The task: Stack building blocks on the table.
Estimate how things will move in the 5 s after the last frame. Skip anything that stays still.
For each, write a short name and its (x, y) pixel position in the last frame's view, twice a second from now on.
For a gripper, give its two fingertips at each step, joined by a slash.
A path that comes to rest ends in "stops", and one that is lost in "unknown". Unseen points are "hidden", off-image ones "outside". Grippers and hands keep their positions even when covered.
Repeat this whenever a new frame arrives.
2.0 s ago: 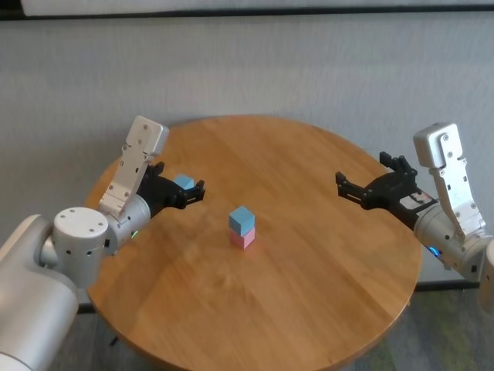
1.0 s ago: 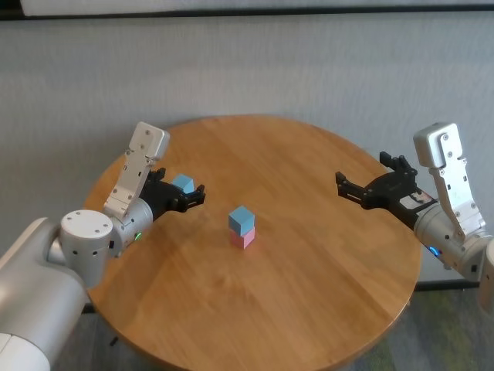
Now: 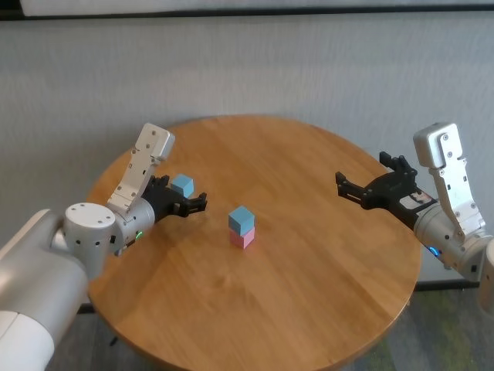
light blue cube: (183, 185) (182, 185) (182, 185) (181, 185) (181, 185) (181, 185) (181, 185) (181, 185) (179, 179) (176, 171) (173, 163)
robot's left gripper: (163, 179)/(198, 194) (159, 180)/(195, 194) (159, 180)/(195, 193) (161, 179)/(197, 192) (159, 180)/(195, 193) (159, 179)/(194, 193) (158, 179)/(193, 192) (159, 183)/(189, 193) (163, 186)/(182, 192) (162, 182)/(176, 187) (157, 166)/(173, 172)

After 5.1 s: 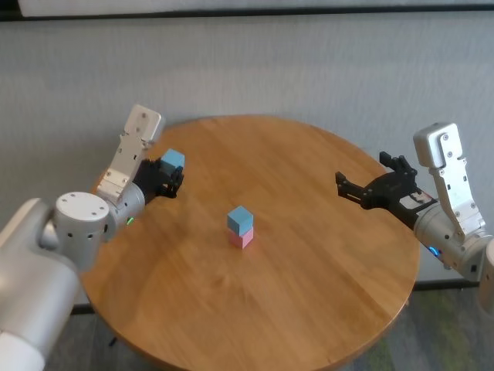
light blue cube: (173, 162) (185, 162) (207, 165) (246, 178) (250, 188) (255, 191) (259, 194) (256, 197) (251, 204) stops
robot's left gripper: (157, 162)/(172, 169) (166, 154)/(182, 163) (195, 162)/(211, 173) (227, 175)/(242, 186) (235, 184)/(251, 194) (241, 188)/(256, 199) (246, 189)/(260, 200) (243, 194)/(257, 205) (239, 201)/(252, 212) stops

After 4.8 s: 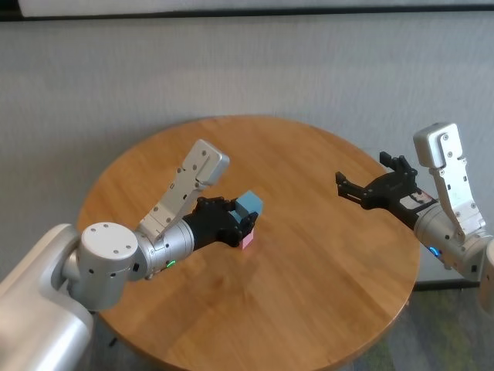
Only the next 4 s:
robot's left gripper: (237, 204)/(250, 214) (236, 203)/(249, 213) (235, 203)/(248, 213) (234, 203)/(248, 213) (234, 203)/(247, 213) (233, 204)/(247, 214) (230, 201)/(250, 216) (224, 177)/(255, 200) (192, 137)/(231, 162)

